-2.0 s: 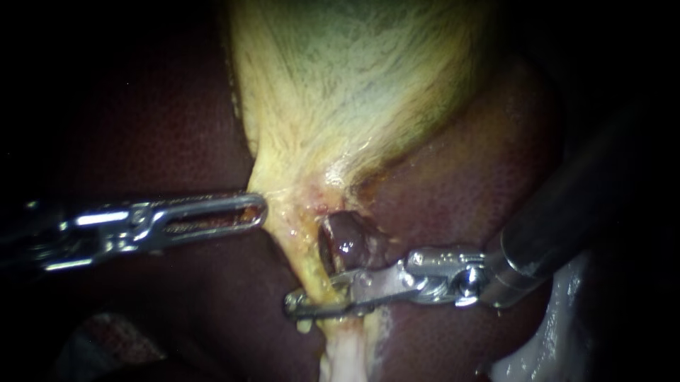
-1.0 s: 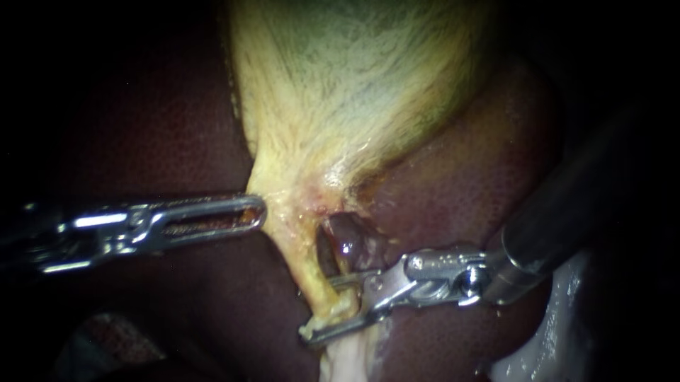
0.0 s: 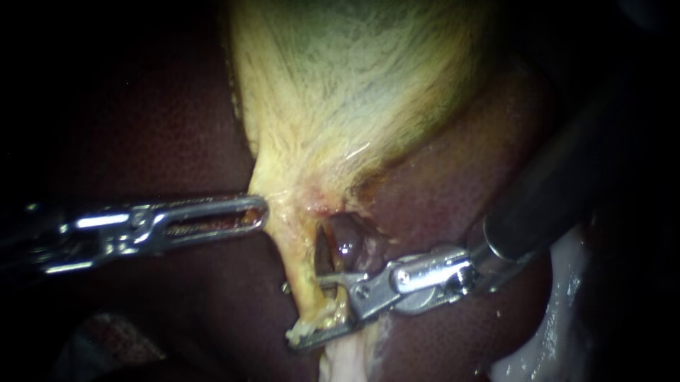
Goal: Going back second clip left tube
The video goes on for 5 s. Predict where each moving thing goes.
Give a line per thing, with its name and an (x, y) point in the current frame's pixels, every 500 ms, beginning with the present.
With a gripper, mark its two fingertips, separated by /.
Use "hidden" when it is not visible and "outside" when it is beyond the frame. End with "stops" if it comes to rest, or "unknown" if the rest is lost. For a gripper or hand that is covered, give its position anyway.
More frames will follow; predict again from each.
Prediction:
white plastic clip: (316, 324) (317, 323) (320, 321) (320, 318) (320, 315) (318, 314) (309, 319) (302, 326) (296, 332) (292, 328) (289, 315)
left gripper: (267, 210)/(266, 216) (267, 210)/(266, 216) (267, 210)/(266, 217) (267, 211)/(266, 217) (267, 211)/(266, 217) (268, 211)/(267, 217) (270, 210)/(269, 217) (273, 210)/(272, 216) (276, 210)/(275, 216) (279, 210)/(278, 216) (284, 209)/(283, 215)
right gripper: (283, 288)/(290, 347) (287, 285)/(296, 345) (293, 282)/(300, 342) (296, 280)/(299, 336) (299, 278)/(297, 330) (299, 278)/(294, 326) (284, 283)/(286, 335) (272, 295)/(280, 343) (261, 309)/(274, 352) (257, 303)/(270, 349) (261, 281)/(266, 330)

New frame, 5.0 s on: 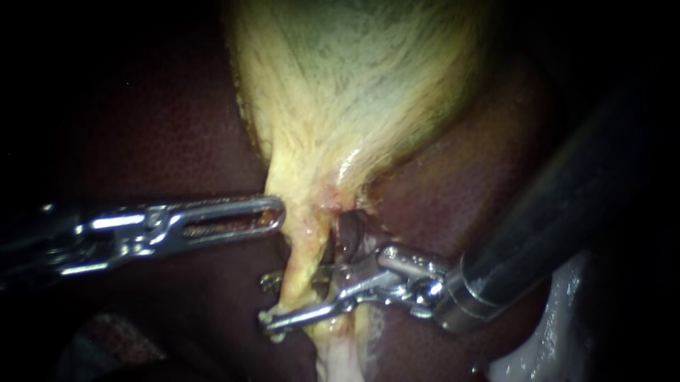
yellow tube (cystic duct): (303, 266) (308, 261) (304, 271) (301, 270) (301, 270) (305, 273) (312, 272) (318, 268) stops
white plastic clip: (289, 315) (295, 303) (294, 329) (289, 325) (287, 326) (300, 332) (310, 329) (317, 316) (320, 306) stops
right gripper: (261, 281)/(266, 330) (270, 265)/(269, 310) (268, 298)/(270, 347) (264, 291)/(265, 343) (263, 293)/(263, 345) (274, 302)/(279, 355) (280, 309)/(287, 364) (289, 296)/(293, 351) (320, 268)/(318, 327) (348, 260)/(350, 319) (380, 233)/(385, 297)

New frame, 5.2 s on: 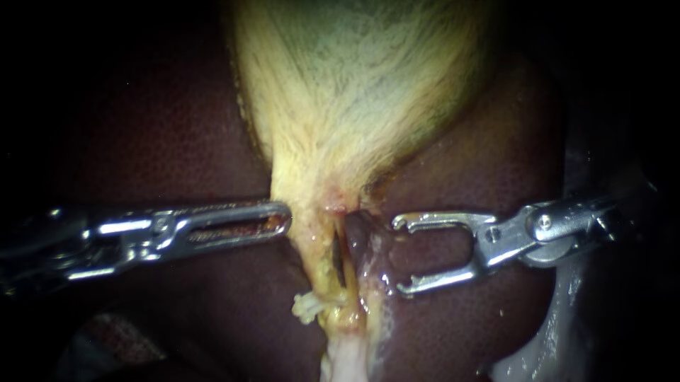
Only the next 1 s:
yellow tube (cystic duct): (321, 264) (327, 263) (335, 262)
left gripper: (290, 214)/(289, 221) (305, 213)/(304, 219) (322, 211)/(321, 218)
right gripper: (393, 222)/(398, 289) (403, 214)/(409, 284) (414, 206)/(423, 278)

